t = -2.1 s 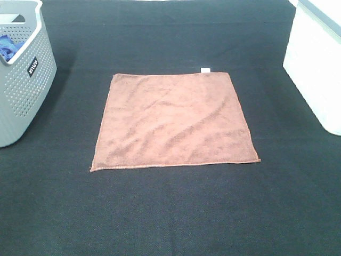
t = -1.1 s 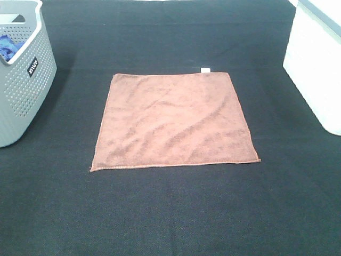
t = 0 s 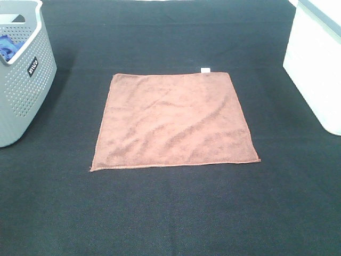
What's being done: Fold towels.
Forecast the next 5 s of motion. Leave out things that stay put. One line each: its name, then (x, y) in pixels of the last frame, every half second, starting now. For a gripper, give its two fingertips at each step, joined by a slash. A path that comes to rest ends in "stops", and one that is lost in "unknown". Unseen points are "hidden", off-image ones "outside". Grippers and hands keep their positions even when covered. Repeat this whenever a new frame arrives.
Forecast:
left gripper: outside outside outside outside outside outside outside (29, 142)/(4, 154) (53, 143)/(31, 154) (89, 144)/(70, 155) (105, 143)/(85, 156)
right gripper: outside outside outside outside outside outside outside (297, 133)/(332, 145) (279, 131)/(311, 142) (251, 127)/(279, 137) (243, 133)/(269, 145)

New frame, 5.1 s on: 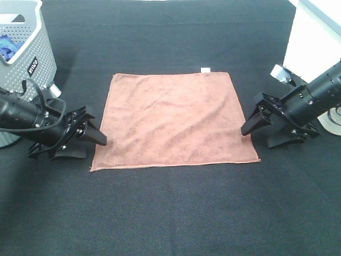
orange towel: (173, 122) (174, 121) (173, 122) (169, 134) (165, 135) (165, 121) (166, 109) (166, 104) stops
left gripper: (106, 143)/(86, 156) (130, 141)/(109, 151) (120, 151)/(116, 153) (102, 168)/(99, 170) (95, 158)/(92, 160) (102, 117)/(100, 120) (112, 96)/(109, 98) (118, 90)/(116, 92) (124, 85)/(104, 90) (123, 94)/(95, 100) (116, 106)/(99, 110)
right gripper: (242, 134)/(269, 146) (221, 137)/(242, 144) (230, 142)/(234, 144) (238, 157)/(241, 158) (237, 149)/(240, 150) (226, 112)/(229, 114) (221, 92)/(224, 93) (220, 86)/(222, 87) (215, 84)/(236, 89) (218, 91)/(246, 99) (222, 99)/(252, 108)

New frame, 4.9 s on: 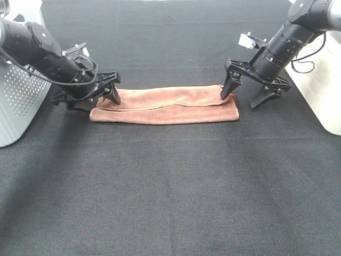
orange towel: (166, 106) (160, 102) (149, 98) (150, 99) (165, 105) (166, 108) (167, 108) stops
left gripper: (119, 103)/(92, 110) (105, 96)/(100, 98) (99, 69)/(96, 71) (126, 60)/(123, 62) (184, 80)/(174, 85) (194, 67)/(171, 80) (159, 27)/(131, 42) (132, 30)/(105, 43) (127, 28)/(99, 38) outside outside
right gripper: (222, 99)/(252, 108) (222, 99)/(252, 108) (222, 99)/(252, 108) (222, 100)/(252, 110) (220, 100)/(250, 110) (208, 95)/(237, 108) (173, 84)/(202, 100) (162, 94)/(185, 109) (187, 92)/(210, 104) (215, 72)/(245, 81) (254, 47)/(290, 54)

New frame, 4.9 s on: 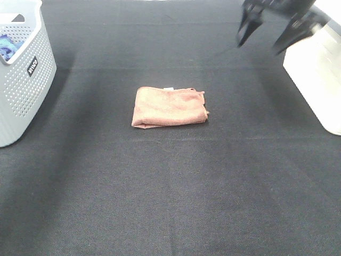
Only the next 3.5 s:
right gripper: (239, 46)/(275, 53) (296, 49)/(331, 55) outside outside outside outside outside outside

